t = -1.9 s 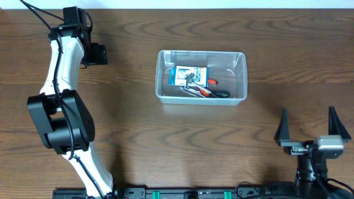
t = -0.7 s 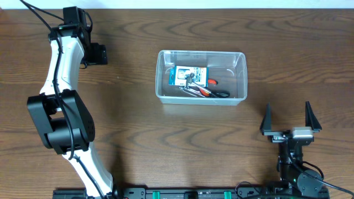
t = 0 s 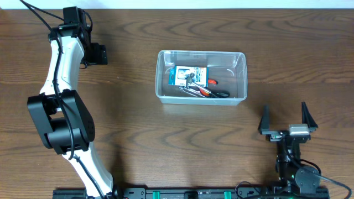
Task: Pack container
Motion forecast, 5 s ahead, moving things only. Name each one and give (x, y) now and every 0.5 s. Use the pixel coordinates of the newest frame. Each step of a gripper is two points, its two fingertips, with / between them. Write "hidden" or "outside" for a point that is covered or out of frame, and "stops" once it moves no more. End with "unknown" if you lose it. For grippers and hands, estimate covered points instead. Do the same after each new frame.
robot's left gripper: (73, 63)/(100, 60) (73, 63)/(100, 60) (73, 63)/(100, 60) (73, 63)/(100, 60) (73, 63)/(100, 60) (73, 63)/(100, 60) (46, 38)/(81, 34) outside/(49, 39) (9, 102)/(57, 87) (34, 93)/(75, 85) (63, 96)/(98, 93)
robot's right gripper: (265, 104)/(301, 102) (259, 110)/(291, 107) stops

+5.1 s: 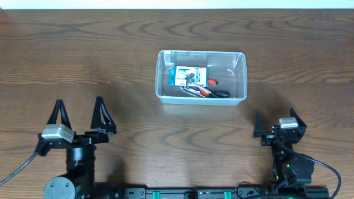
robot's left gripper: (65, 100)/(99, 96) (69, 108)/(100, 102) (68, 110)/(96, 101) (73, 112)/(100, 102) (79, 113)/(105, 104) (86, 117)/(112, 108) stops

